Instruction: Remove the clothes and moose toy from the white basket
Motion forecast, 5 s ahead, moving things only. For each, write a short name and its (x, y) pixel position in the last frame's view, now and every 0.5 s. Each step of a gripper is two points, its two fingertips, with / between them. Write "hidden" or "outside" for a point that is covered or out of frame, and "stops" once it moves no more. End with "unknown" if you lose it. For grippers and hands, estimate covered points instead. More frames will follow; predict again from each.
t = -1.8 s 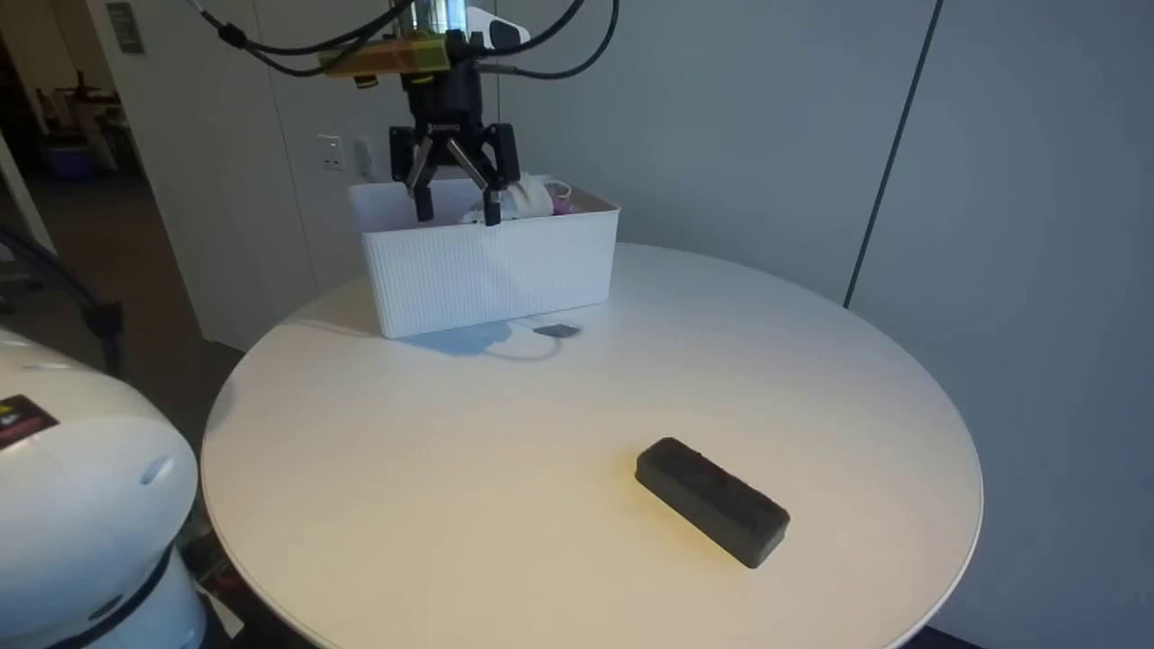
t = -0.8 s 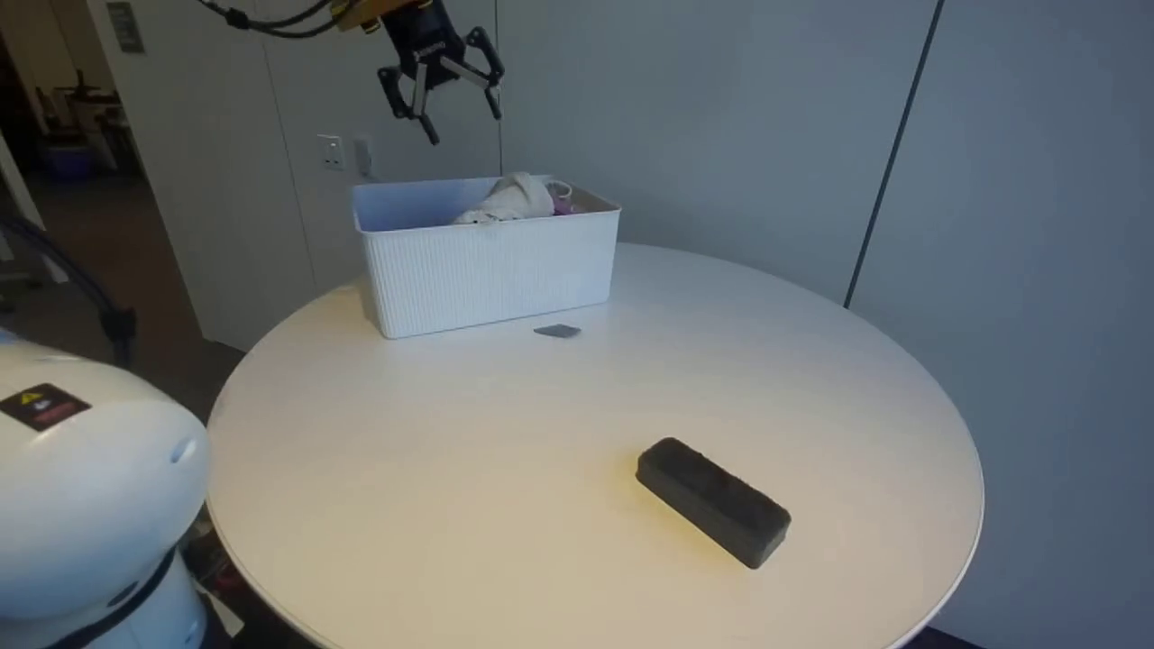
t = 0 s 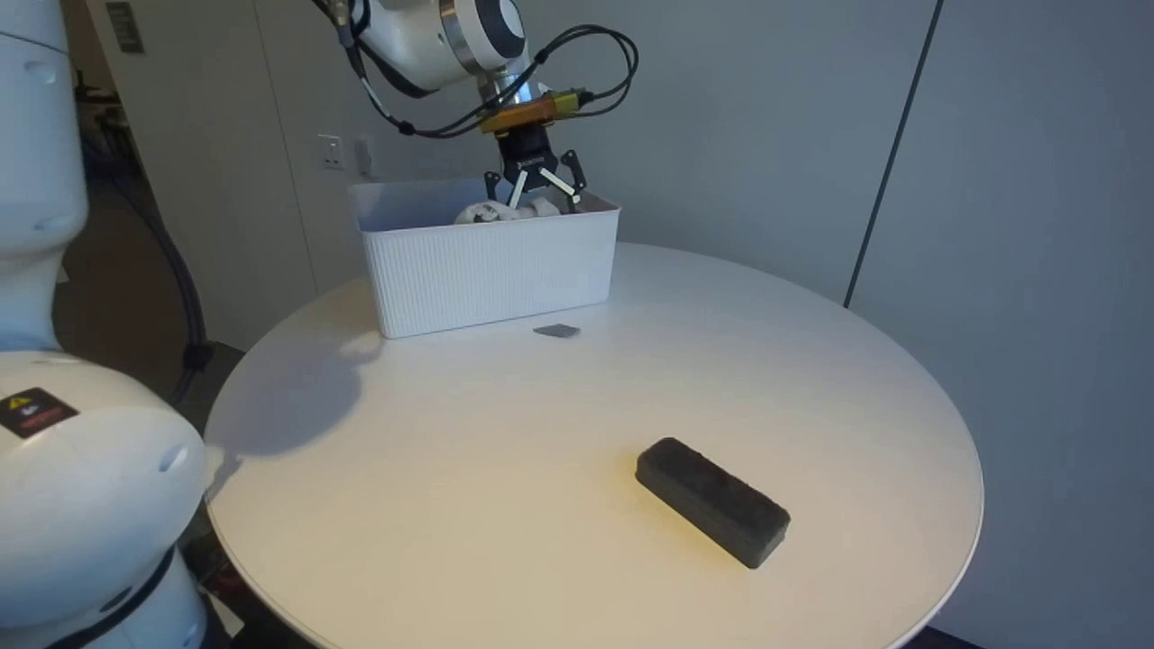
cream garment: (512, 216) (510, 213) (499, 128) (491, 49) (556, 136) (621, 223) (626, 285) (604, 320) (595, 324) stops
bright pink garment: (555, 220) (555, 217) (544, 146) (536, 82) (594, 175) (653, 268) (673, 317) (672, 336) stops
gripper: (573, 222)/(523, 237) (547, 223)/(519, 227) (503, 127)/(492, 131) outside outside (666, 154)/(653, 163) (681, 266)/(658, 274) (675, 91)/(627, 131) (524, 15)/(474, 58) (507, 124)/(457, 152) (542, 218)/(489, 233)

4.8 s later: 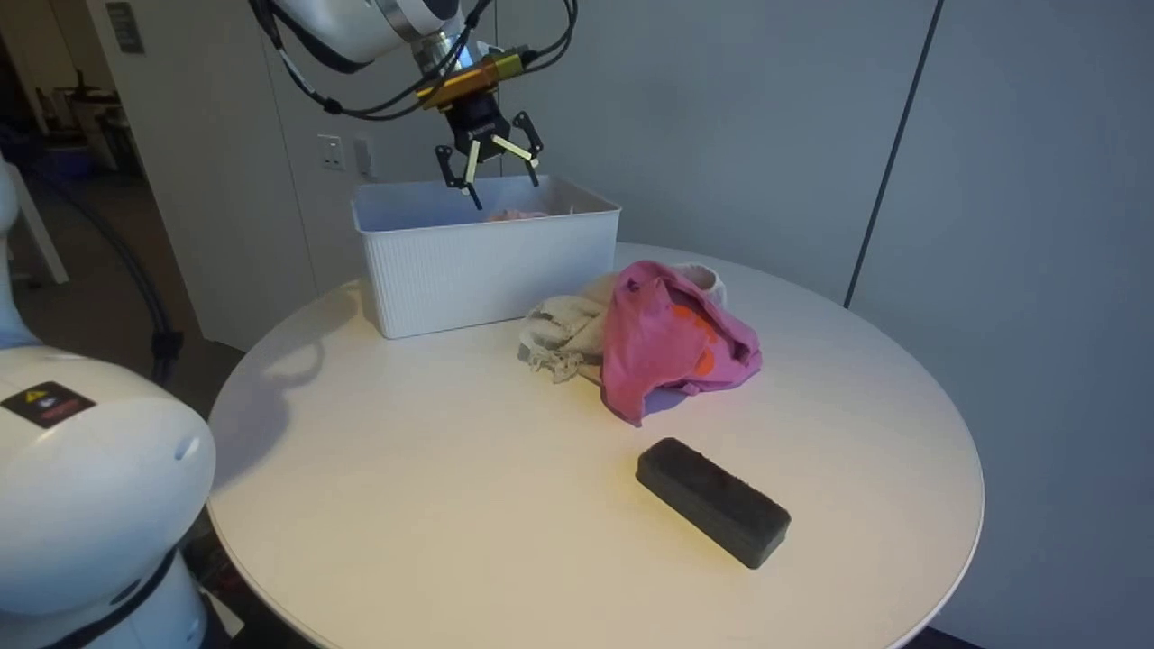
peach garment: (517, 231) (517, 234) (521, 236) (512, 190) (502, 137) (529, 147) (570, 181) (610, 214) (618, 297) stops
gripper: (535, 186)/(484, 208) (542, 244)/(490, 250) (539, 259)/(503, 260) (523, 218)/(509, 219) (497, 84)/(482, 88) outside outside (632, 72)/(613, 79) (647, 278)/(627, 280) (666, 167)/(618, 190) outside/(512, 32)

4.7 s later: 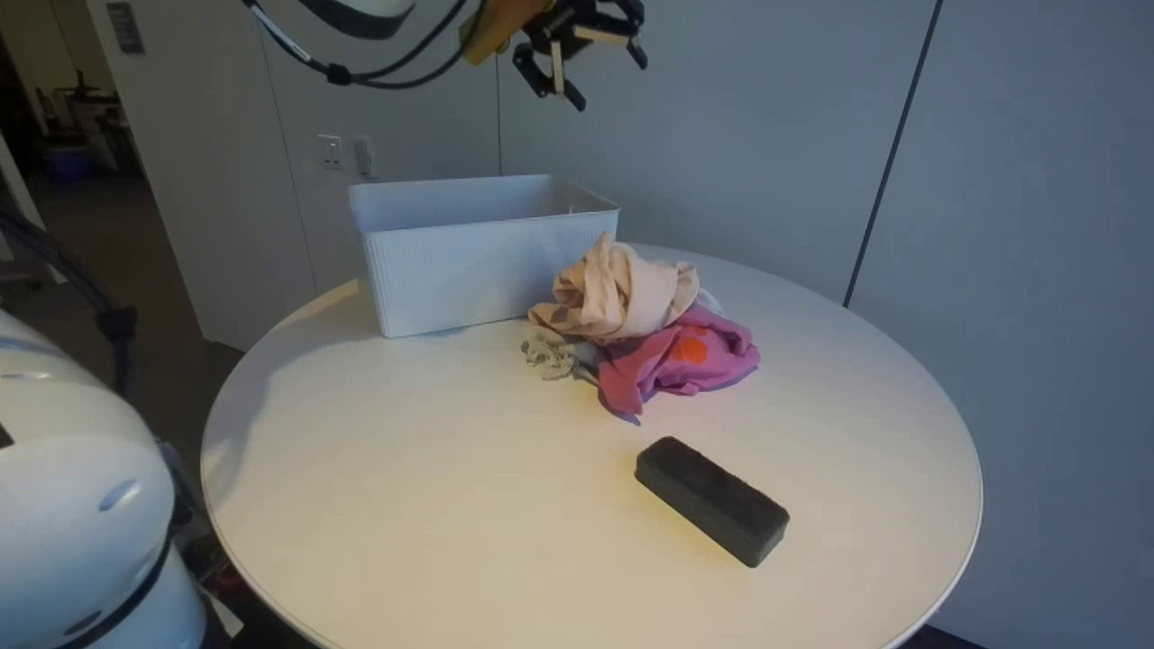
gripper: (642, 65)/(585, 105) outside/(456, 17) (488, 29)/(430, 57) (491, 61)/(429, 81) (529, 101)/(474, 122) (536, 161)/(484, 176) (541, 215)/(490, 222) (536, 247)/(486, 251) (561, 254)/(512, 263) (574, 269)/(523, 276) (574, 285)/(527, 287)

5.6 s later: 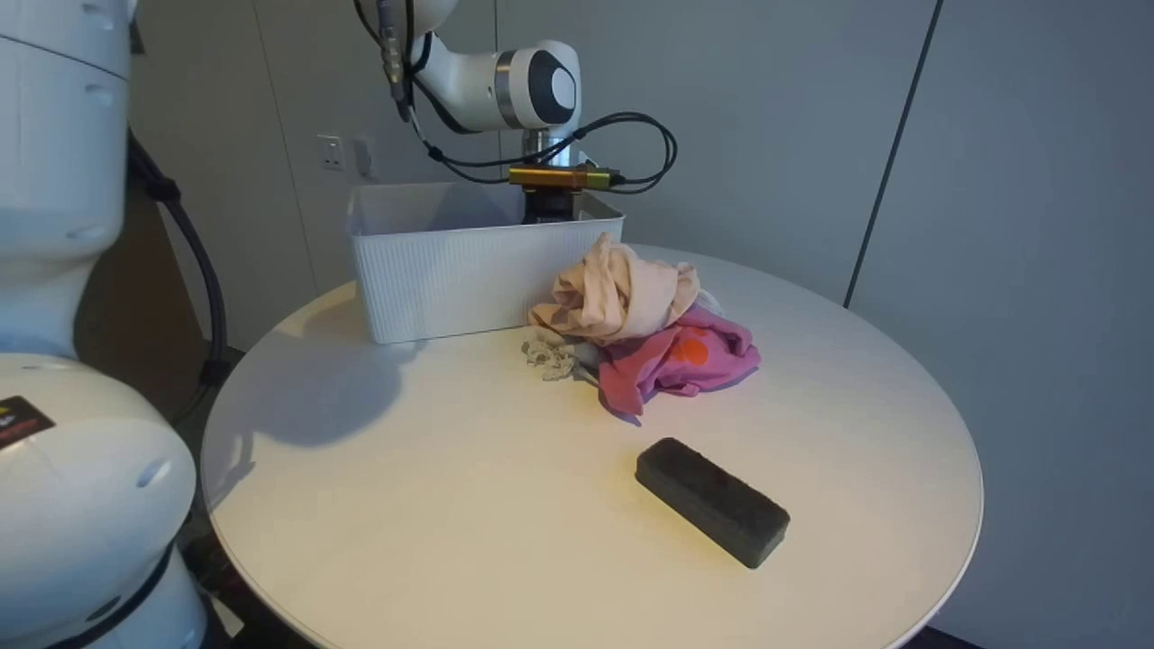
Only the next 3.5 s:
peach garment: (615, 294) (615, 294) (615, 294) (615, 294) (615, 294) (615, 308) (607, 316) (599, 317)
brown moose toy: hidden hidden hidden hidden (568, 58) (602, 171) (608, 325) (595, 418)
gripper: (557, 295)/(540, 295) (553, 292)/(540, 292) (534, 222)/(521, 225) (506, 92)/(492, 100) (571, 21)/(556, 34) (644, 147)/(630, 157) (645, 252)/(626, 260) (635, 195)/(595, 216)

